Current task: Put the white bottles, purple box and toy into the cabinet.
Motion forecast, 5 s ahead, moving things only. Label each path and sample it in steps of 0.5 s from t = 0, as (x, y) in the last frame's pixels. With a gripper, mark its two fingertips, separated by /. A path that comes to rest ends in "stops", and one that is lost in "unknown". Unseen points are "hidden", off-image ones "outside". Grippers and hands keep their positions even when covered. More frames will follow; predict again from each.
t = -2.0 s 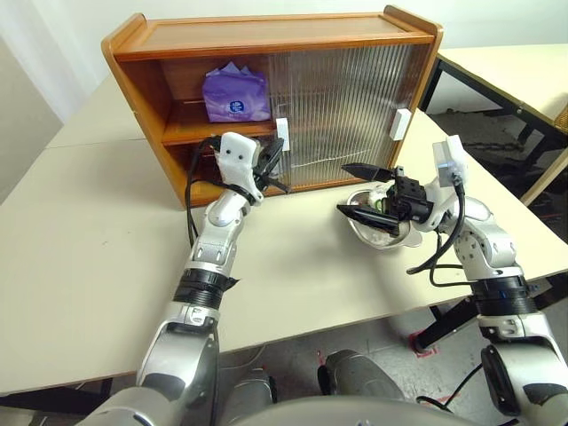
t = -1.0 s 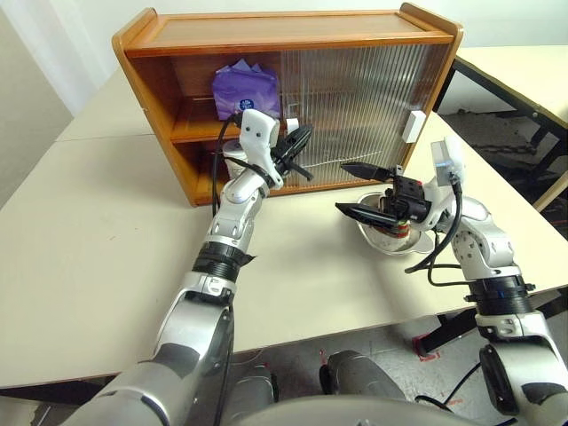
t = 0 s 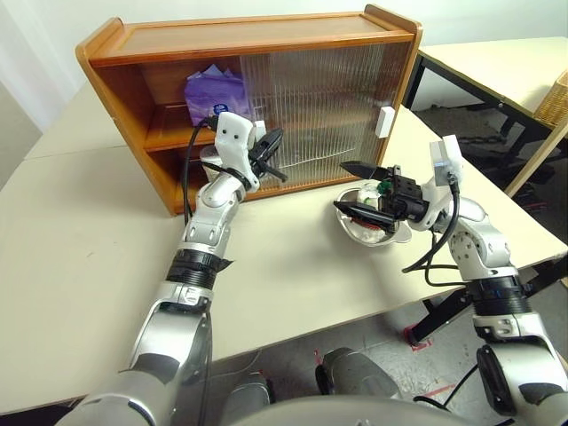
ribbed glass sliding door: (311, 118) (284, 119) (251, 122) (216, 123) (221, 123) (225, 122) (219, 122) (218, 122) (218, 122) (214, 123) (211, 122)
cracked ribbed glass sliding door: (335, 114) (337, 114) (342, 114) (358, 115) (362, 115) (366, 115) (363, 113) (362, 113) (362, 113) (326, 115) (280, 118)
white plush toy in green sweater: (369, 213) (371, 213) (375, 216) (384, 221) (386, 222) (391, 223) (389, 222) stops
steel bowl: (369, 217) (371, 217) (375, 220) (385, 225) (387, 226) (392, 227) (389, 226) stops
left gripper: (280, 128)/(283, 131) (255, 131)/(258, 134) (221, 143)/(225, 146) (185, 149)/(191, 153) (194, 155)/(209, 166) (226, 178)/(254, 210) (228, 196)/(253, 230) (236, 203)/(260, 237) (235, 209)/(259, 243) stops
right gripper: (339, 164)/(333, 202) (342, 164)/(335, 203) (338, 163)/(335, 204) (335, 166)/(332, 204) (351, 161)/(349, 192) (409, 142)/(408, 146) (420, 126)/(419, 129) (419, 128)/(419, 131) (422, 127)/(422, 130) (389, 125)/(388, 129) (349, 121)/(348, 124)

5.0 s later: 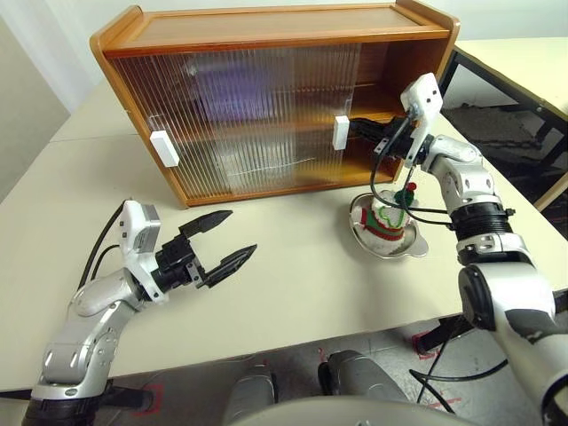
cracked ribbed glass sliding door: (280, 118) (245, 120) (239, 120) (237, 120) (239, 120) (243, 119) (234, 120) (237, 120) (239, 122) (236, 122) (233, 122)
right gripper: (349, 121)/(348, 124) (318, 120)/(317, 123) (304, 123)/(303, 125) (328, 125)/(327, 128) (308, 136)/(307, 140) (318, 133)/(317, 136) (318, 133)/(316, 138) (355, 126)/(350, 140) (381, 142)/(375, 162) (390, 174)/(383, 196) (398, 205)/(392, 229)

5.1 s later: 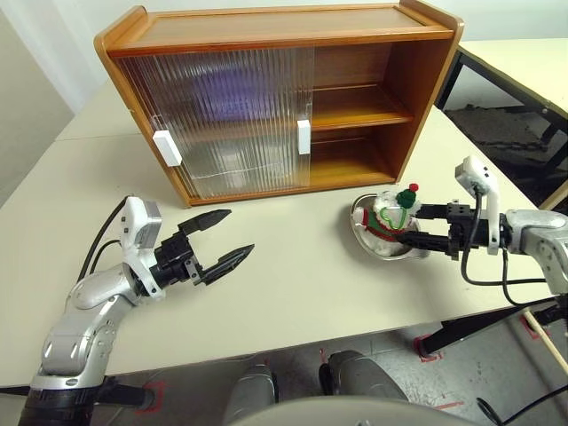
white plush toy in green sweater: (387, 222) (383, 218) (382, 215) (382, 207) (384, 172) (364, 128) (355, 97) (354, 74) (351, 75) (347, 78) (346, 79)
right gripper: (399, 211)/(393, 236) (393, 209)/(388, 227) (390, 208)/(386, 217) (391, 201)/(388, 204) (393, 167)/(390, 171) (372, 126)/(369, 129) (360, 95)/(357, 97) (359, 70)/(357, 73) (365, 65)/(351, 81) (372, 59)/(347, 88) (388, 64)/(368, 89)

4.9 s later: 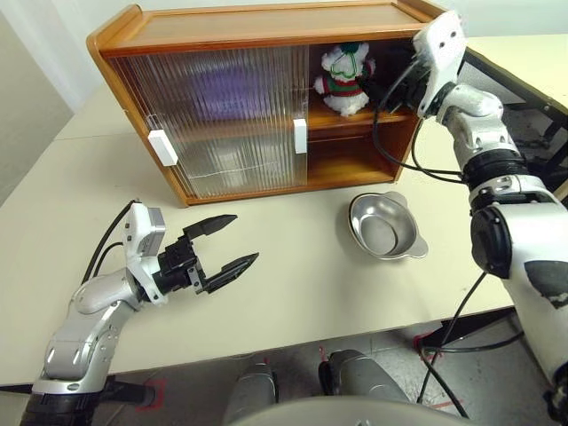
ribbed glass sliding door: (208, 122) (216, 122) (214, 124) (209, 122) (216, 121) stops
cracked ribbed glass sliding door: (227, 121) (233, 122) (231, 123) (232, 121) (238, 121) stops
white plush toy in green sweater: (345, 78) (351, 81) (346, 82) (351, 79) (358, 79) stops
steel bowl: (385, 226) (389, 227) (386, 226) (391, 230) (394, 231) (382, 230) (378, 210) (373, 189) (366, 170) (350, 171) (346, 160)
right gripper: (379, 55)/(357, 80) (423, 99)/(411, 126) (441, 207)/(430, 216) (429, 237)/(430, 239) (413, 250)/(414, 252) (414, 243)/(415, 245) (408, 222)/(409, 223) (402, 200)/(403, 202) (393, 178)/(394, 180) (372, 178)/(373, 180) (367, 170)/(367, 171)

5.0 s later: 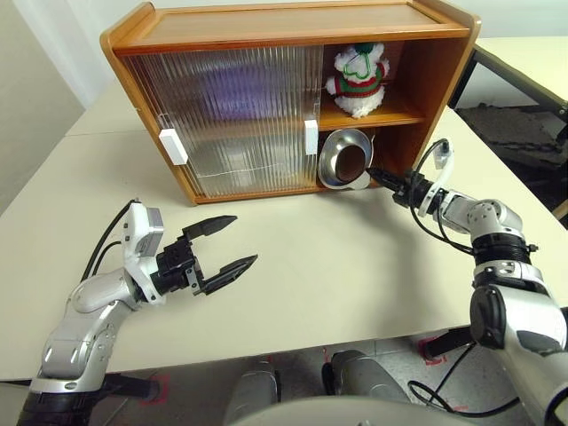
cracked ribbed glass sliding door: (240, 120) (240, 120) (234, 120) (234, 120) (238, 119) (232, 122) (238, 118) (243, 114) (281, 111) (319, 109) (344, 108)
steel bowl: (346, 160) (348, 154) (337, 150) (343, 148) (348, 146) (343, 147) (347, 146) (351, 144) (349, 143) (346, 142) (344, 142)
right gripper: (367, 170)/(367, 171) (365, 165)/(366, 167) (351, 160)/(351, 162) (351, 162)/(351, 165) (354, 163)/(350, 166) (354, 185)/(347, 191) (321, 161)/(318, 165) (293, 131)/(292, 134) (322, 124)/(322, 127) (353, 117)/(353, 119) (376, 114)/(375, 116)

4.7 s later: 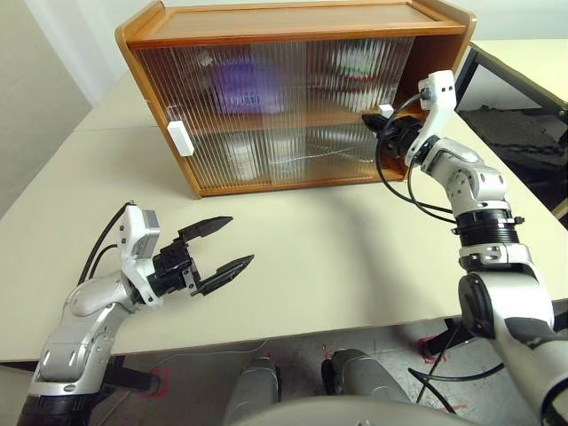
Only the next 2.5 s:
cracked ribbed glass sliding door: (330, 108) (353, 107) (367, 107) (370, 108) (384, 104) (396, 100)
white plush toy in green sweater: (354, 75) (351, 75) (350, 75) (353, 75) (366, 70) (375, 65)
steel bowl: (345, 142) (342, 141) (341, 142) (343, 142) (353, 140) (359, 138)
left gripper: (233, 217)/(255, 255) (234, 216)/(255, 253) (230, 219)/(250, 256) (198, 230)/(223, 259) (99, 233)/(144, 237) (58, 219)/(110, 215)
right gripper: (362, 114)/(362, 117) (385, 113)/(384, 116) (388, 124)/(385, 129) (382, 154)/(373, 164) (446, 185)/(432, 194) (475, 188)/(453, 196)

